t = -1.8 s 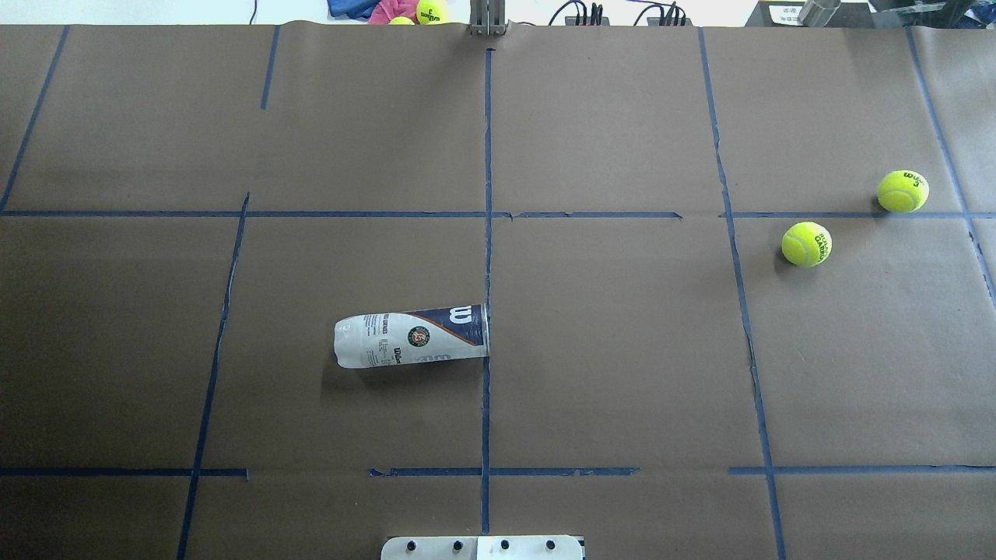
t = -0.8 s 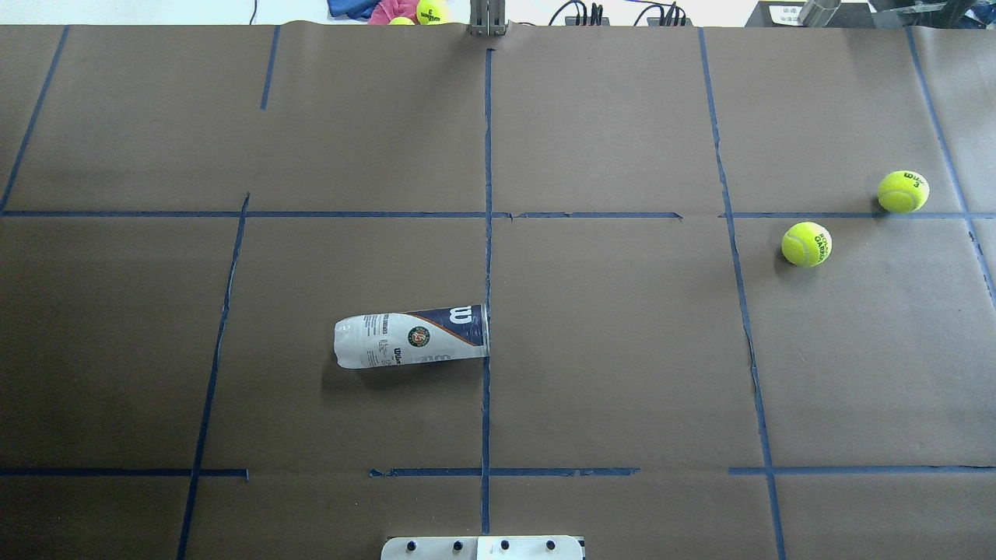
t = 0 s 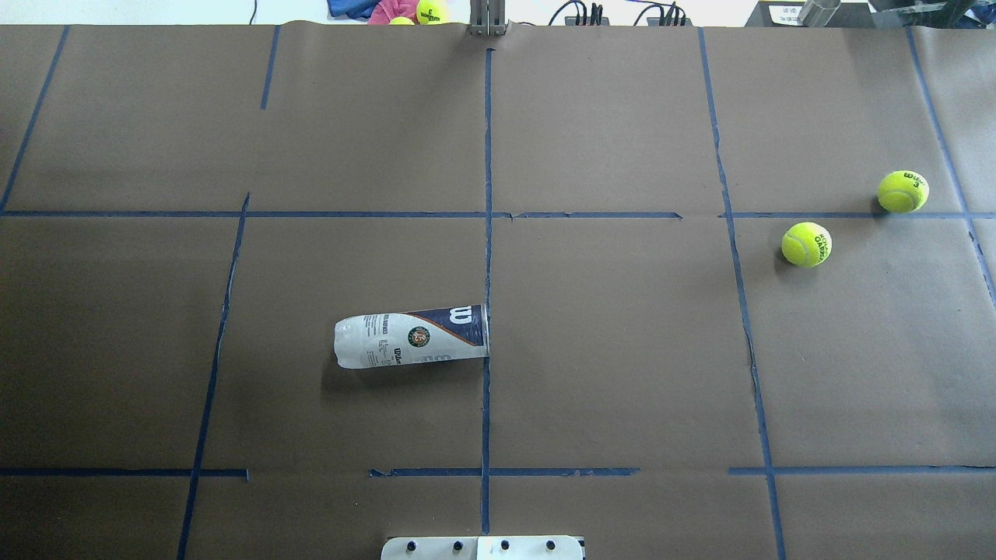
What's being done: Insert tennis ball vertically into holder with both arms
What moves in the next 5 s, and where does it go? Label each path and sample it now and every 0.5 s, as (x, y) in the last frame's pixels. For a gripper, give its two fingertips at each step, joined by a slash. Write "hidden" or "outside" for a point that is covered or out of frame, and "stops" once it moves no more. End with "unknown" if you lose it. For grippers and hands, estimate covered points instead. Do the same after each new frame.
Wilson tennis ball can: (412, 336) (412, 336) (412, 336) hidden hidden hidden hidden (412, 336) (412, 336) hidden (473, 205)
robot's left gripper: (43, 83)/(76, 127) (261, 102)/(284, 155) (389, 180)/(410, 239) (436, 251)/(450, 315) (454, 294)/(462, 356) (459, 302)/(466, 363) (463, 307)/(469, 365) (465, 309)/(472, 364) (466, 309)/(472, 357) (480, 260)/(489, 311) (507, 174)/(525, 230)

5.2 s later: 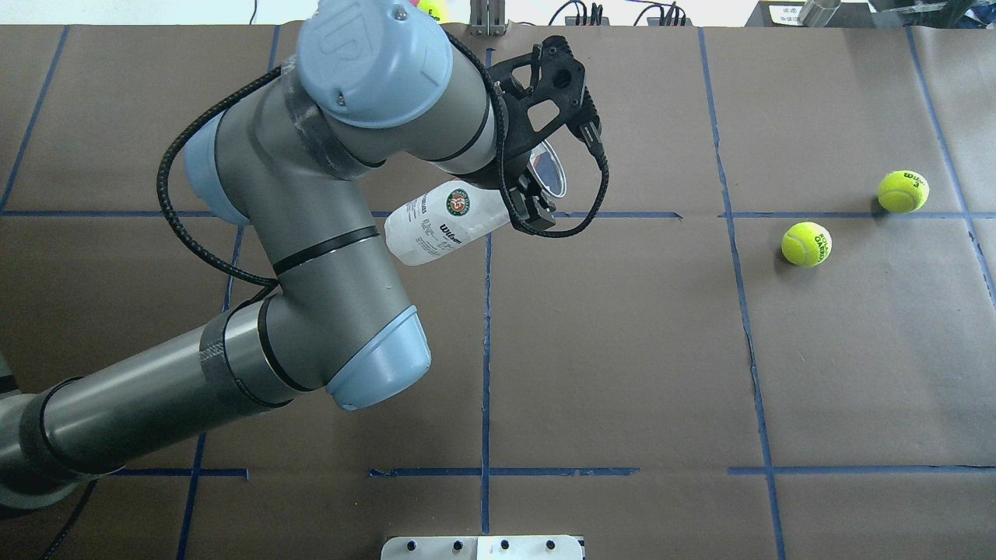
Wilson tennis ball can: (473, 205) (499, 204) (496, 216) (493, 228) (489, 238) (484, 244) (481, 246) (473, 247) stops
robot's left gripper: (525, 154)/(547, 212) (539, 148)/(563, 205) (528, 172)/(549, 229) (514, 185)/(534, 239) (501, 196)/(519, 248) (494, 201)/(514, 253) (486, 196)/(509, 253) (476, 201)/(500, 257) stops
robot's right gripper: outside outside outside outside outside outside outside (980, 187)/outside (883, 203)/(936, 189) (822, 222)/(872, 206) (793, 241)/(841, 222)

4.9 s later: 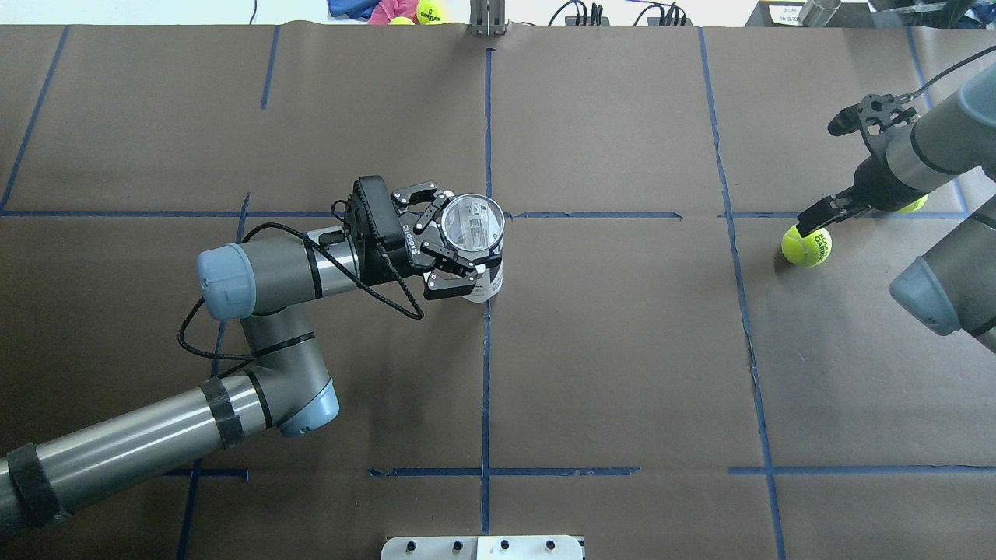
yellow tennis ball: (806, 244) (806, 244) (805, 244) (764, 218) (701, 178) (606, 171) (503, 195) (485, 203) (481, 211) hidden hidden
robot's right gripper: (798, 235)/(846, 217) (788, 256)/(835, 237) (782, 267)/(823, 250) (761, 233)/(794, 219) (687, 185)/(728, 179) (565, 183)/(615, 184) (470, 208)/(524, 209) (452, 221)/(505, 221) (452, 223)/(507, 223) (442, 221)/(517, 220) (465, 203)/(539, 199)

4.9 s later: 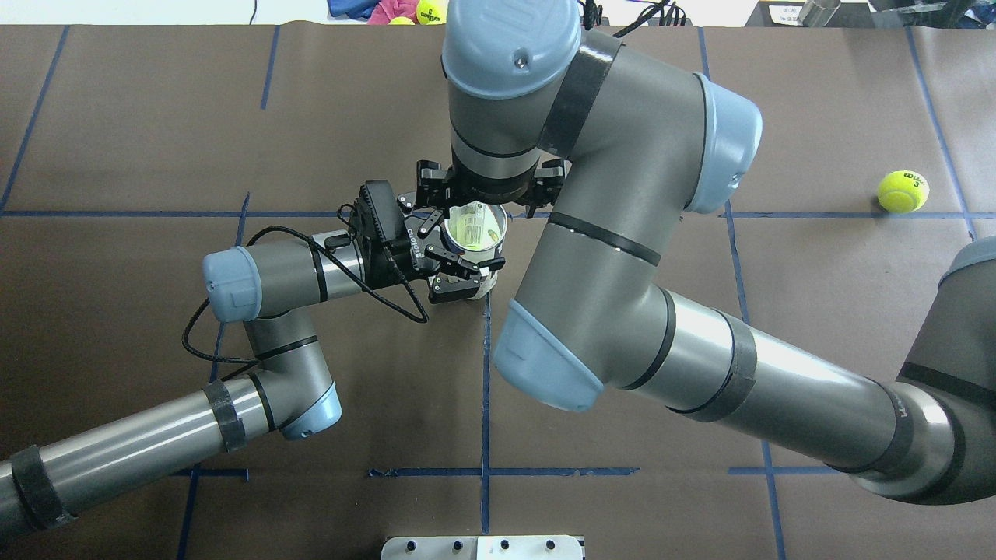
yellow tennis ball: (903, 191) (903, 191) (903, 191) (903, 191) (903, 191) (903, 191) (903, 191) (900, 191) (883, 160) (788, 143) (650, 159)
robot's right gripper: (450, 213)/(525, 211) (545, 160)/(615, 151) (688, 118)/(750, 99) (804, 99)/(855, 75) (861, 131)/(903, 105) (882, 170)/(921, 145) (879, 203)/(917, 178) (877, 212)/(905, 193) (859, 181)/(887, 164) (769, 150)/(805, 141) (616, 163)/(665, 162)

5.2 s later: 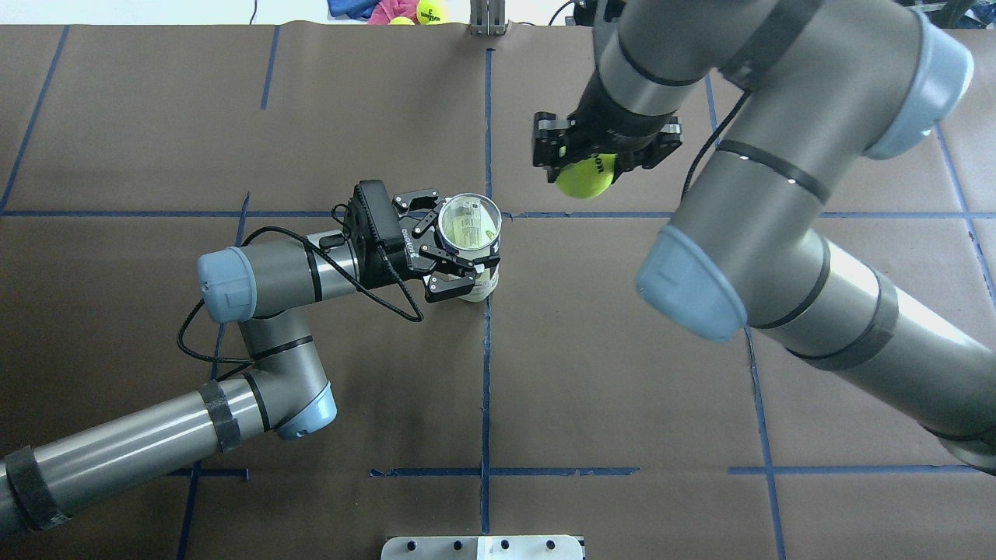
yellow tennis ball: (585, 173) (500, 191) (479, 206) (473, 234) (473, 246) stops
robot's left gripper: (478, 210)/(500, 259) (478, 210)/(500, 258) (478, 210)/(500, 258) (478, 210)/(500, 259) (479, 209)/(501, 258) (477, 193)/(502, 248) (469, 161)/(497, 220) (422, 92)/(456, 144) (321, 25)/(360, 69) (223, 11)/(267, 49) (97, 40)/(151, 64)
robot's right gripper: (554, 177)/(606, 178) (464, 199)/(518, 202) (447, 210)/(501, 214) (425, 208)/(502, 215) (431, 205)/(508, 210) (505, 170)/(579, 167) (613, 135)/(682, 124) (773, 121)/(832, 102) (945, 137)/outside outside outside

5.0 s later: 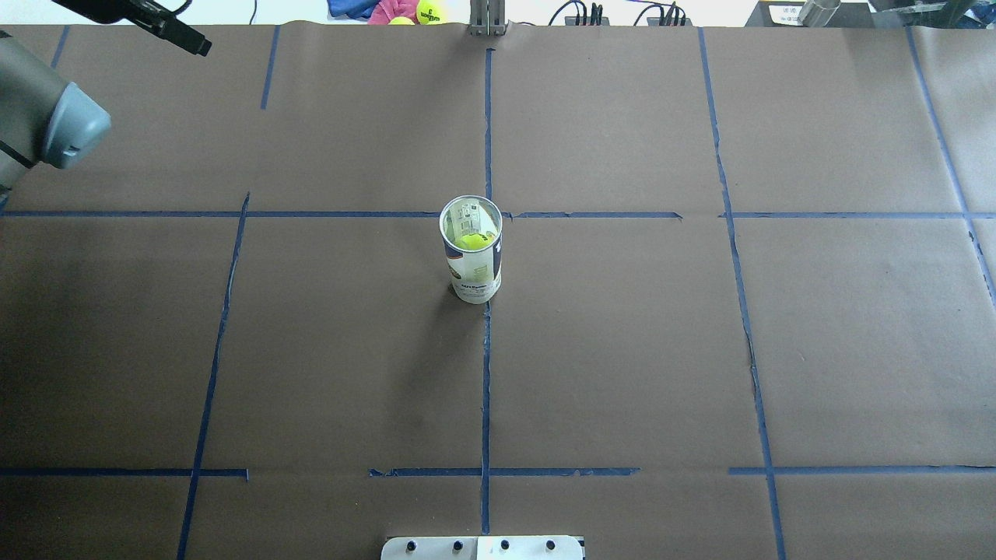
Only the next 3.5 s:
robot's left gripper: (90, 43)/(143, 67) outside/(25, 127) outside outside stops

